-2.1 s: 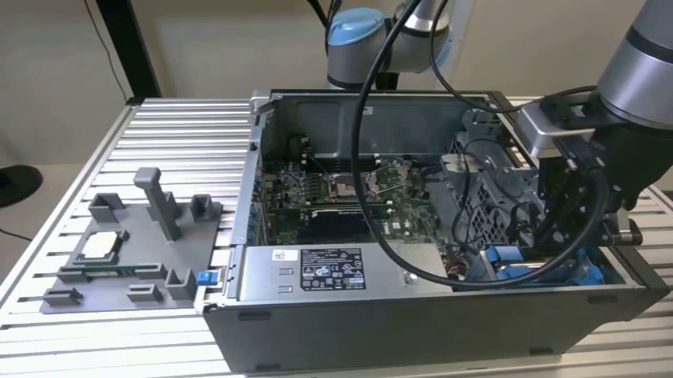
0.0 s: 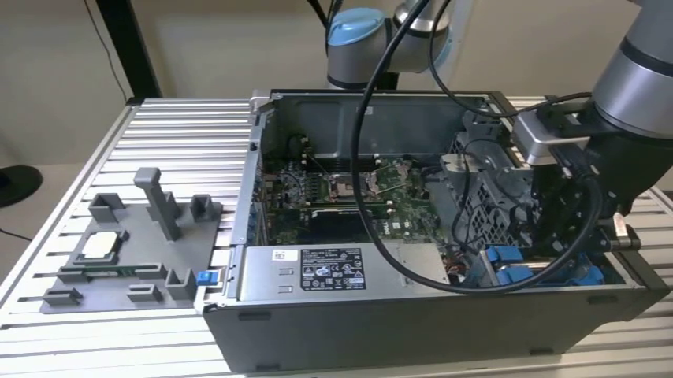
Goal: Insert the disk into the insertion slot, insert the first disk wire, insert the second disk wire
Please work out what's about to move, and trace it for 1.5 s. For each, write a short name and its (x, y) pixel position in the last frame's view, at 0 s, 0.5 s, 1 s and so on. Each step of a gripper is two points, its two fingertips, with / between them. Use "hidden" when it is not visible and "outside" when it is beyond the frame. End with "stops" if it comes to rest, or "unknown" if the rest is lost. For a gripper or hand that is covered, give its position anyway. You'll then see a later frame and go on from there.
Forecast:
gripper: (530, 208)/(567, 270) (535, 201)/(573, 264) (543, 189)/(585, 251) (549, 180)/(593, 243)

